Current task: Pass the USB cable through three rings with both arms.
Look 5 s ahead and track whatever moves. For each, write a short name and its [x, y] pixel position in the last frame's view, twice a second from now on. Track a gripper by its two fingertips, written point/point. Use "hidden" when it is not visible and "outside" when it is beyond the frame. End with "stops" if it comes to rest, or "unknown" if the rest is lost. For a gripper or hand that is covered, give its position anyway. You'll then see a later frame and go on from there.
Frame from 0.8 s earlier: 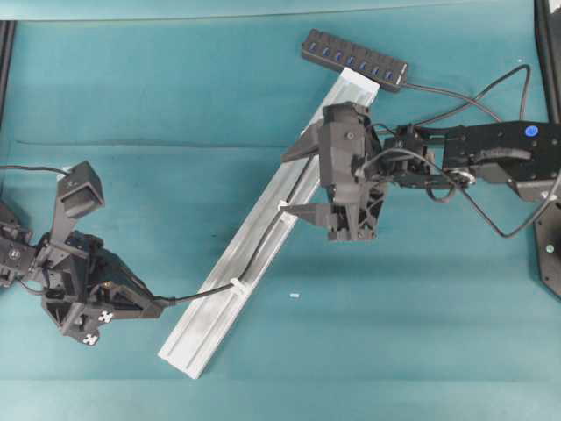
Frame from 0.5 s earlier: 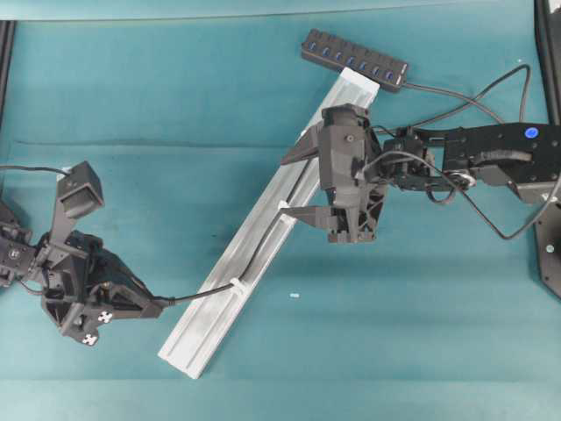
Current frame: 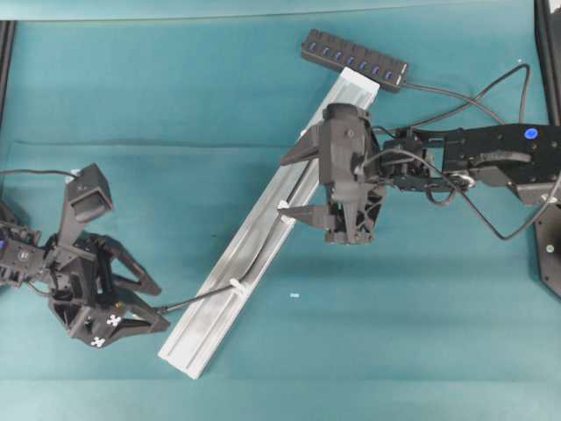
robot's left gripper: [161, 285]/[170, 327] [173, 260]/[178, 308] [168, 223]/[172, 272] [153, 175]/[147, 244] [102, 146]/[91, 223] [86, 138]/[73, 217] stops
robot's right gripper: [282, 213]/[283, 155] [287, 210]/[295, 154] [311, 204]/[318, 143] [374, 202]/[379, 140] [426, 198]/[427, 133] [437, 196]/[437, 131] [437, 198]/[436, 132] stops

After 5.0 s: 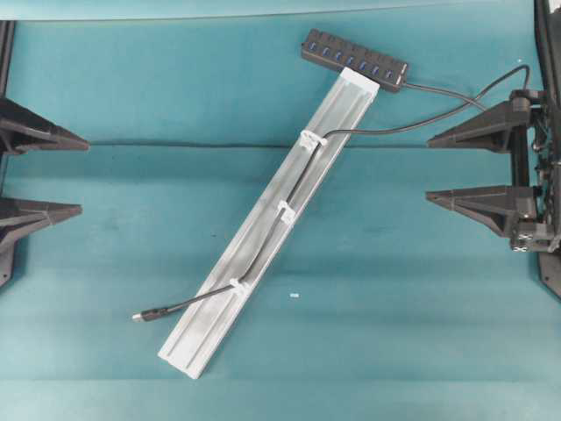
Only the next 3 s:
robot's right gripper: [435, 200]/[435, 136] [435, 198]/[436, 134] [435, 197]/[436, 134] [435, 199]/[436, 136] [437, 191]/[439, 127] [440, 188]/[441, 123] [431, 190]/[433, 126]

